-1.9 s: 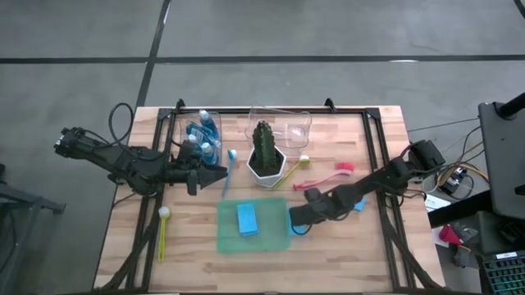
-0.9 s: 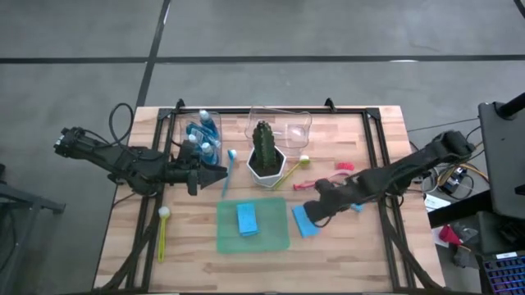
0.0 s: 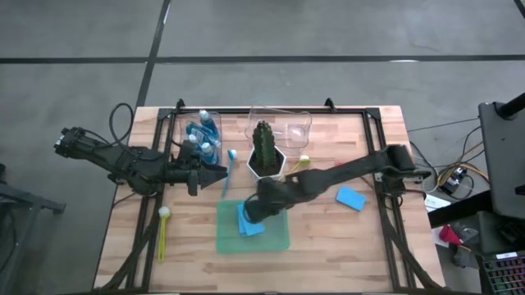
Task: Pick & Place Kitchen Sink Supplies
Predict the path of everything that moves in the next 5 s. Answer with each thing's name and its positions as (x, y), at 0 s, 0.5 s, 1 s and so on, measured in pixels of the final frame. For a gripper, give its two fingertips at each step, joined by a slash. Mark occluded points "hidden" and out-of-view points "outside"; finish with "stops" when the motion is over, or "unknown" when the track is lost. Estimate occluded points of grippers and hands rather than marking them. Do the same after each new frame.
blue sponge: (350, 198) (350, 198) (350, 198) (350, 198) (350, 198) (350, 198) (350, 198) (350, 198) (350, 198) (346, 202) (340, 206)
robot's right gripper: (256, 213)/(256, 213) (250, 216)/(250, 216) (253, 213)/(254, 213) (252, 215)/(255, 214) (254, 219)/(260, 215) (303, 217)/(306, 210) (338, 211)/(342, 199) (345, 212)/(348, 202) (346, 208)/(348, 201) (344, 204)/(345, 201) (335, 210)/(335, 210)

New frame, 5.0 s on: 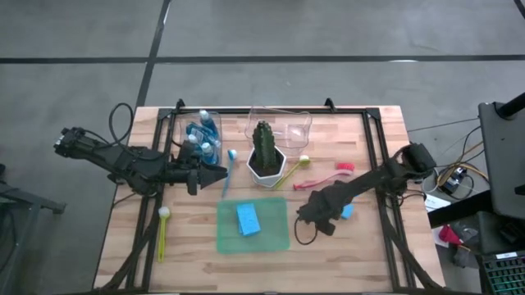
blue sponge: (340, 206) (314, 218) (278, 218) (256, 222) (245, 220) stops
robot's left gripper: (226, 170)/(227, 174) (226, 171)/(227, 175) (226, 171)/(227, 175) (225, 178)/(226, 182) (223, 188)/(223, 193) (221, 190)/(221, 195) (219, 190)/(219, 195) (218, 192)/(218, 197) (218, 191)/(217, 197) (212, 188)/(210, 193) (211, 184)/(209, 190)
robot's right gripper: (335, 210)/(335, 210) (309, 217)/(309, 217) (275, 214)/(275, 214) (254, 218)/(254, 218) (248, 215)/(248, 215) (243, 217)/(243, 217) (240, 218)/(243, 217) (240, 227)/(248, 224) (277, 216)/(284, 214) (297, 212)/(303, 207) (328, 195)/(334, 193)

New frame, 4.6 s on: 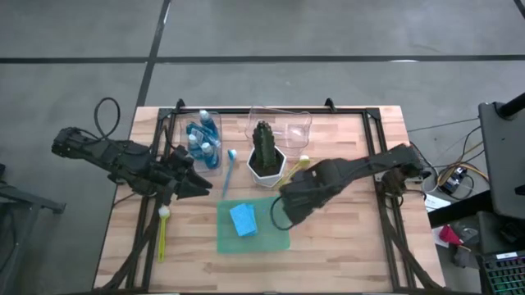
pink dish brush: hidden (326, 177) (326, 177) (326, 177) (329, 176) (335, 173) (333, 162) (320, 148) (301, 132) (281, 116) (285, 121)
lime green dish brush: (293, 170) (293, 170) (293, 170) (293, 171) (295, 167) (303, 156) (313, 143) (317, 138) stops
robot's left gripper: (211, 187)/(209, 193) (211, 183)/(209, 189) (212, 179)/(211, 184) (214, 176)/(214, 181) stops
robot's right gripper: (305, 208)/(311, 204) (329, 192)/(334, 190) (336, 186)/(339, 179) (330, 178)/(332, 169) (330, 182)/(329, 174) (334, 176)/(334, 175) (337, 178)/(337, 177) (318, 130)/(319, 128) (285, 107)/(286, 105) (281, 119)/(282, 118) (285, 126)/(285, 124)

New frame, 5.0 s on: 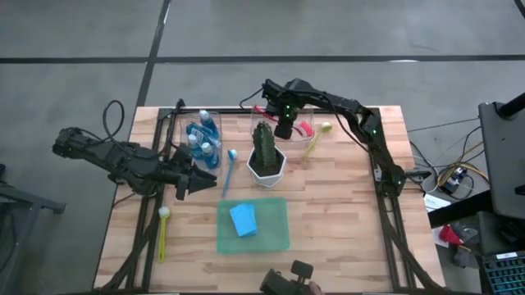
lime green dish brush: (317, 138) (317, 138) (317, 138) (317, 138) (317, 138) (317, 138) (317, 138) (328, 138) (338, 139) (327, 121) (312, 99)
robot's right gripper: (285, 126)/(285, 124) (285, 128)/(286, 123) (288, 121)/(292, 114) (306, 115)/(313, 112) (322, 120)/(330, 120) (322, 123)/(329, 126) (323, 123)/(330, 128) (325, 129)/(330, 132) (328, 129)/(330, 130) (326, 117)/(328, 117) (298, 84)/(300, 83)

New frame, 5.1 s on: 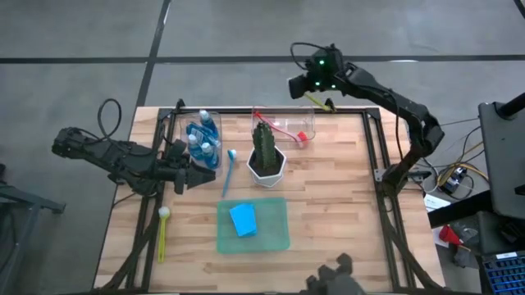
lime green dish brush: (310, 96) (293, 106) (294, 121) (294, 126) stops
robot's left gripper: (215, 173)/(215, 177) (215, 173)/(215, 177) (215, 173)/(215, 177) (215, 173)/(215, 177) (215, 173)/(215, 177) (218, 176)/(219, 180) (218, 174)/(225, 176) (219, 185)/(227, 184) (221, 180)/(229, 181) (223, 186)/(231, 187) (220, 187)/(228, 188)
robot's right gripper: (293, 82)/(294, 82) (268, 99)/(269, 98) (273, 114)/(274, 114) (273, 119)/(277, 116) (272, 110)/(279, 105) (273, 95)/(281, 91) (290, 74)/(295, 66) (319, 61)/(324, 51) (319, 54)/(324, 45) (330, 46)/(334, 37) (331, 45)/(335, 38)

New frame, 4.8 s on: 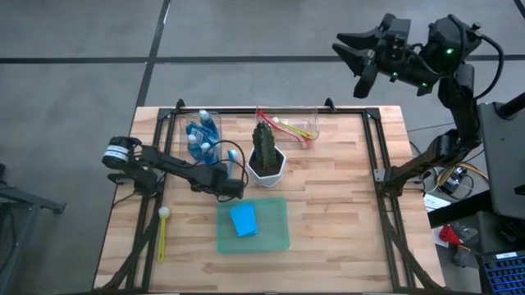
blue dish brush: (229, 171) (229, 171) (229, 159) (228, 147) (229, 133) (233, 111) (238, 94) (245, 94) (252, 95) (255, 98) (255, 98)
robot's left gripper: (220, 187)/(228, 188) (223, 187)/(226, 188) (225, 188)/(226, 188) (227, 181)/(227, 181) (228, 152)/(228, 152) (233, 128)/(234, 129) (239, 123)/(240, 123) (252, 126)/(252, 126) (256, 126)/(256, 127) stops
robot's right gripper: (331, 46)/(335, 37) (329, 46)/(332, 39) (329, 44)/(332, 39) (329, 43)/(331, 40) (319, 46)/(320, 43) (292, 72)/(292, 70) (272, 91)/(271, 84) (256, 93)/(254, 88) (256, 94)/(254, 89) (253, 96)/(250, 91) (251, 94)/(251, 93)

